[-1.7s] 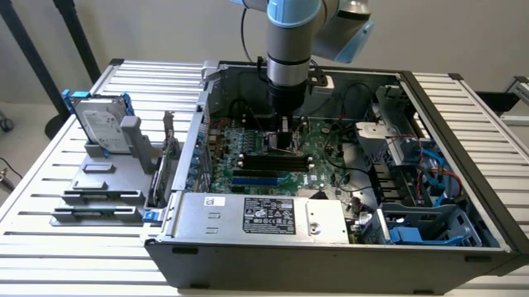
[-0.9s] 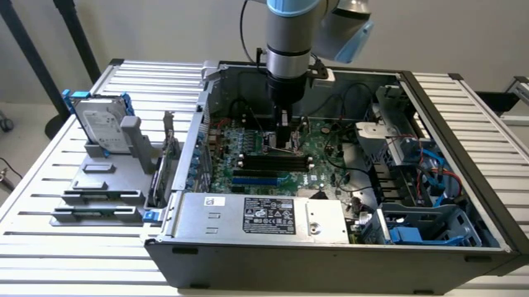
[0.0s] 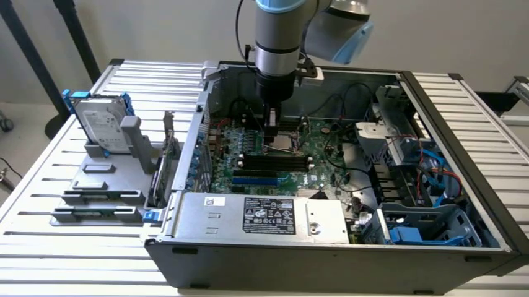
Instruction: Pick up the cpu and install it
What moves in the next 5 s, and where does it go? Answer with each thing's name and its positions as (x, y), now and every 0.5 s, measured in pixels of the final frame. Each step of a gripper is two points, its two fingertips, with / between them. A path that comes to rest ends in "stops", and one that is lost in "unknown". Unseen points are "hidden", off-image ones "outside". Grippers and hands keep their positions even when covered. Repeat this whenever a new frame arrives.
gripper: (270, 142)/(270, 133) (266, 139)/(266, 135) (266, 137)/(266, 137) (266, 137)/(266, 137) (266, 137)/(266, 137) (266, 137)/(266, 137) (274, 133)/(274, 133) (283, 127)/(282, 127) (293, 120)/(293, 120) (304, 119)/(304, 119) (314, 119)/(314, 118)

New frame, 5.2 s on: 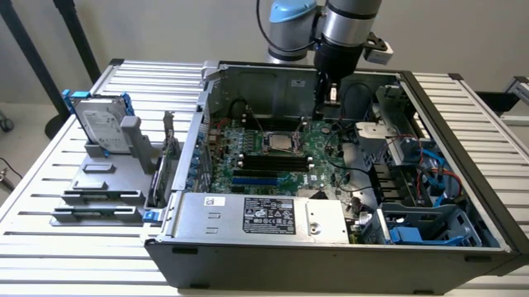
metal CPU socket cover: (298, 134) (298, 134) (298, 134) (298, 134) (295, 133) (289, 136) (281, 141) stops
gripper: (316, 119)/(316, 119) (317, 122)/(317, 122) (316, 125)/(316, 125) (312, 125)/(311, 125) (304, 124)/(304, 124) (296, 124)/(296, 124) (289, 124)/(289, 123) (282, 124)/(282, 124) (275, 126)/(275, 126) (271, 128)/(271, 128) (269, 131)/(269, 131)

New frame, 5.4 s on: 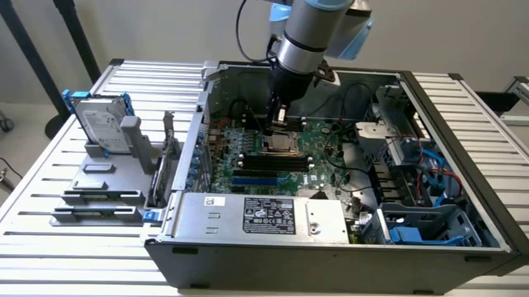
gripper: (267, 134)/(267, 134) (266, 137)/(266, 136) (265, 138)/(265, 138) (265, 138)/(265, 138) (264, 140)/(264, 140) (264, 141)/(264, 141) (263, 139)/(263, 138) (261, 136)/(261, 136) (255, 134)/(255, 134) stops

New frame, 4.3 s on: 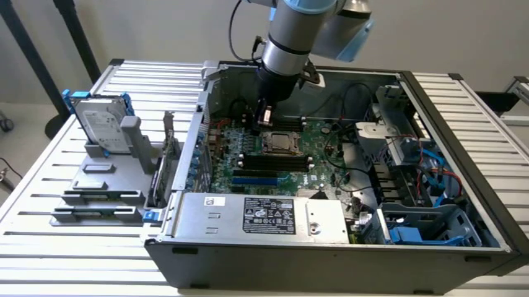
gripper: (255, 134)/(255, 134) (255, 134)/(255, 134) (255, 134)/(255, 133) (254, 134)/(254, 133) (250, 132)/(250, 132) (248, 129)/(248, 129) (248, 129)/(248, 129) (248, 128)/(248, 128) (248, 127)/(248, 127) stops

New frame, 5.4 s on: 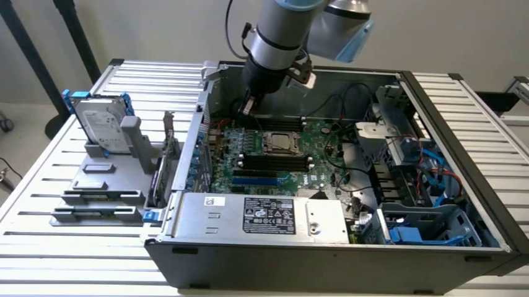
gripper: (246, 121)/(246, 121) (244, 120)/(244, 120) (243, 121)/(243, 121) (243, 120)/(244, 120) (244, 118)/(244, 118) (244, 115)/(244, 115) (245, 113)/(245, 113) stops

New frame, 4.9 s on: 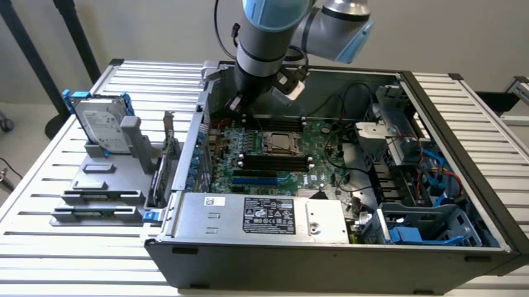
thin metal socket lever: (257, 120) (260, 119) (263, 119) (267, 121) (271, 122) (274, 123) stops
gripper: (246, 110)/(246, 109) (249, 110)/(249, 110) (253, 110)/(253, 110) (258, 110)/(258, 110) (263, 111)/(263, 111) (267, 113)/(267, 113) (267, 116)/(267, 116) (266, 119)/(266, 119) (266, 122)/(266, 122) stops

